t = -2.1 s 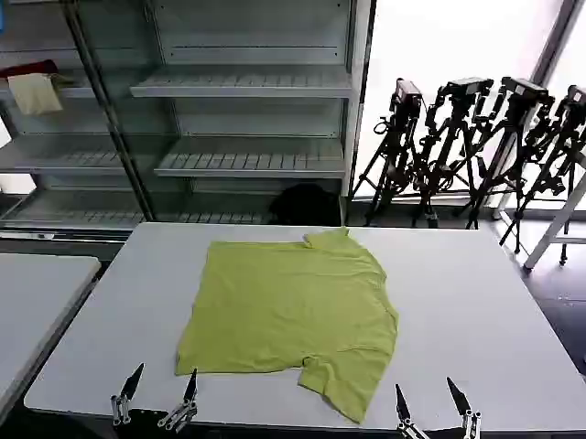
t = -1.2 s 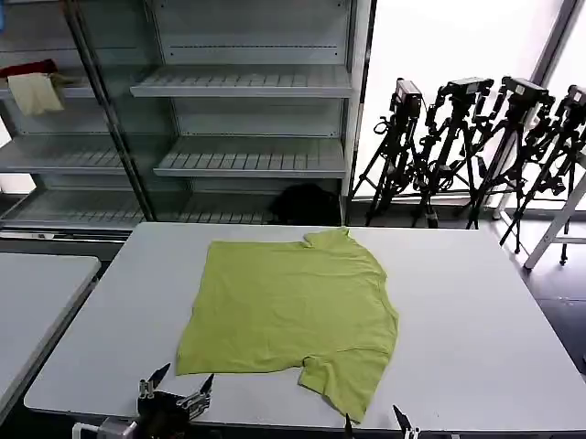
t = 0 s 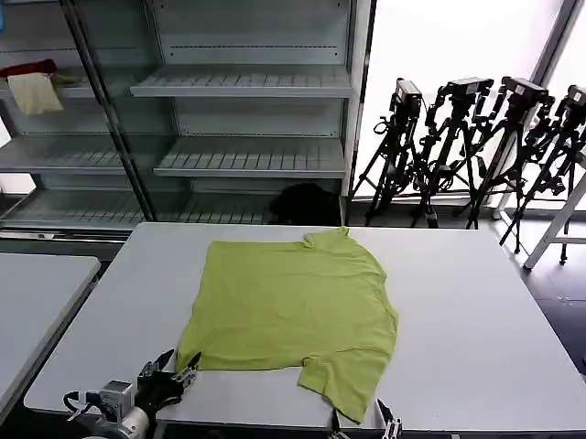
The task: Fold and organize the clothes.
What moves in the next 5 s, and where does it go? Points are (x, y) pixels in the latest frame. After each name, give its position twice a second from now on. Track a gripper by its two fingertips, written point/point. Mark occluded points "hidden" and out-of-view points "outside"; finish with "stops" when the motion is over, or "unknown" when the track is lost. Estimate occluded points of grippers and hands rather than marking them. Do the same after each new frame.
green t-shirt: (295, 310) (294, 310) (295, 309) (295, 303) (297, 289) (295, 283) stops
robot's left gripper: (180, 351)/(192, 352) (187, 353)/(187, 353) (191, 347)/(191, 347) (194, 333)/(194, 333) (195, 307)/(195, 307) (194, 288)/(194, 288) (202, 284)/(202, 284) (206, 289)/(206, 289) (206, 292)/(207, 292) (195, 285)/(225, 292) (181, 282)/(211, 290)
robot's right gripper: (338, 404)/(367, 397) (353, 399)/(353, 399) (356, 388)/(356, 388) (366, 352)/(366, 352) (365, 312)/(365, 312) (360, 291)/(360, 291) (367, 286)/(367, 286) (369, 292)/(369, 292) (373, 306)/(373, 306) (361, 312)/(391, 301) (375, 303)/(407, 295)

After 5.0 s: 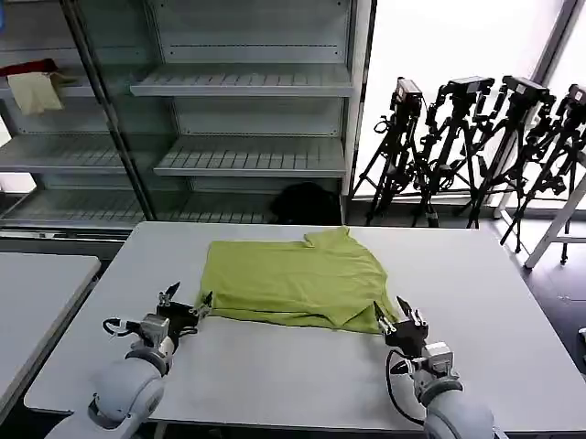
green t-shirt: (296, 282) (296, 282) (296, 282) (296, 282) (296, 281) (299, 282) (301, 285) (303, 287) (304, 288) (305, 290) (303, 300)
robot's left gripper: (181, 282)/(211, 290) (191, 298)/(222, 304) (193, 299)/(223, 302) (205, 301)/(211, 301) (212, 306)/(212, 306) (212, 301)/(212, 301) (197, 306)/(226, 311) (194, 311)/(225, 317) (215, 314)/(215, 314) (216, 318)/(216, 318) (205, 319)/(205, 319)
robot's right gripper: (375, 303)/(407, 295) (384, 321)/(416, 314) (371, 322)/(401, 315) (365, 323)/(386, 317) (375, 321)/(377, 321) (377, 318)/(379, 317) (381, 324)/(382, 324) (383, 328)/(383, 328) (382, 328)/(383, 328) (385, 328)/(385, 328) (391, 338)/(391, 338)

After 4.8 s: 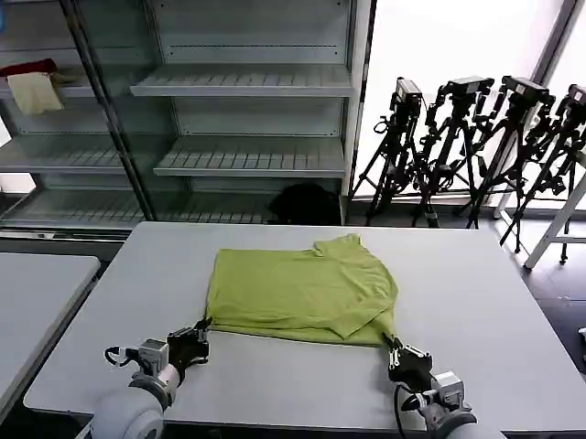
green t-shirt: (304, 293) (301, 312) (301, 333) (302, 344) stops
robot's left gripper: (210, 317)/(210, 317) (205, 338)/(205, 338) (196, 371)/(196, 371) (171, 376)/(209, 384) (168, 359)/(209, 369) (183, 316)/(221, 324) (194, 293)/(228, 298) (198, 286)/(228, 290) (194, 288)/(223, 290) (206, 293)/(207, 293) (209, 299)/(209, 299)
robot's right gripper: (388, 332)/(388, 332) (391, 354)/(391, 354) (400, 384)/(400, 384) (389, 401)/(424, 386) (408, 368)/(449, 359) (399, 300)/(434, 291) (362, 268)/(392, 259) (347, 265)/(373, 257) (338, 271)/(363, 262) (337, 275)/(359, 267) (350, 276)/(350, 276)

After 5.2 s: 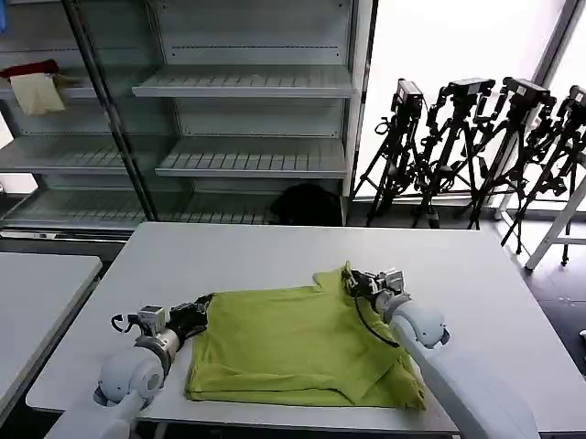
green t-shirt: (304, 343) (304, 342) (305, 341) (306, 346) (306, 356) (306, 364) (309, 366) (313, 366) (317, 366) stops
robot's left gripper: (210, 299)/(210, 299) (211, 294)/(211, 294) (208, 288)/(208, 288) (208, 295)/(208, 295) (203, 316)/(203, 316) (195, 327)/(195, 327) (198, 338)/(198, 338) (184, 340)/(217, 353) (179, 334)/(212, 349) (186, 333)/(222, 344) (188, 339)/(224, 338)
robot's right gripper: (350, 276)/(350, 276) (351, 264)/(351, 264) (354, 259)/(354, 259) (365, 283)/(365, 283) (377, 312)/(377, 312) (379, 327)/(379, 327) (385, 333)/(385, 333) (376, 339)/(408, 334) (393, 317)/(428, 317) (420, 312)/(458, 311) (438, 320)/(474, 315)

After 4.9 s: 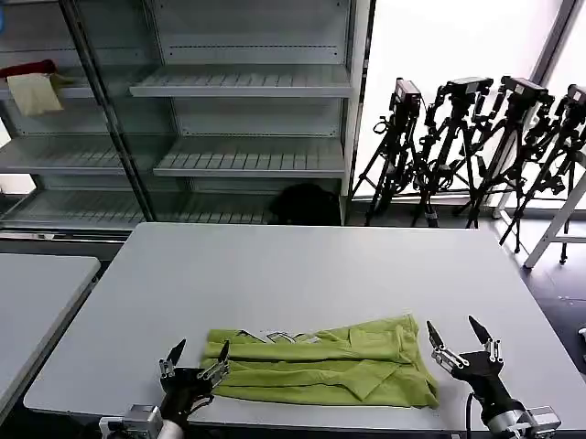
green t-shirt: (320, 366) (320, 366) (320, 366) (281, 360) (242, 354) (203, 348) (210, 348) (218, 349) (224, 350) stops
robot's left gripper: (188, 338)/(225, 340) (193, 349)/(227, 345) (219, 350)/(219, 350) (228, 355)/(228, 355) (203, 334)/(203, 334) (117, 314)/(117, 314) (94, 296)/(94, 296) (187, 298)/(187, 298) (243, 317)/(243, 317) (249, 321)/(283, 330) (253, 322)/(287, 334)
robot's right gripper: (433, 319)/(469, 315) (450, 324)/(485, 318) (454, 324)/(489, 318) (454, 319)/(489, 313) (450, 316)/(485, 309) (448, 313)/(482, 307) (447, 314)/(482, 308) (445, 316)/(479, 310) stops

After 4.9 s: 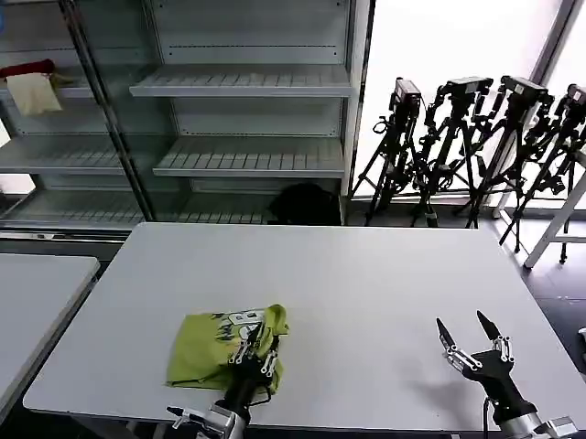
green t-shirt: (228, 350) (229, 350) (231, 350) (232, 350) (232, 350) (217, 345) (190, 337) (172, 329) (190, 321) (209, 314) (220, 309)
robot's left gripper: (252, 321)/(285, 331) (258, 319)/(295, 332) (198, 315)/(235, 320) (171, 327)/(205, 324) (173, 336)/(204, 329) (196, 333)/(196, 333) (193, 332)/(193, 332) (124, 294)/(124, 294) (126, 269)/(126, 269) (236, 296)/(238, 297) (253, 263)/(285, 275)
robot's right gripper: (442, 317)/(476, 310) (441, 317)/(476, 310) (443, 317)/(477, 310) (442, 317)/(477, 310) (442, 317)/(476, 311) (442, 318)/(476, 312) (442, 315)/(477, 308) (440, 312)/(475, 305) (440, 313)/(475, 306) (436, 313)/(471, 306) (430, 310)/(464, 303)

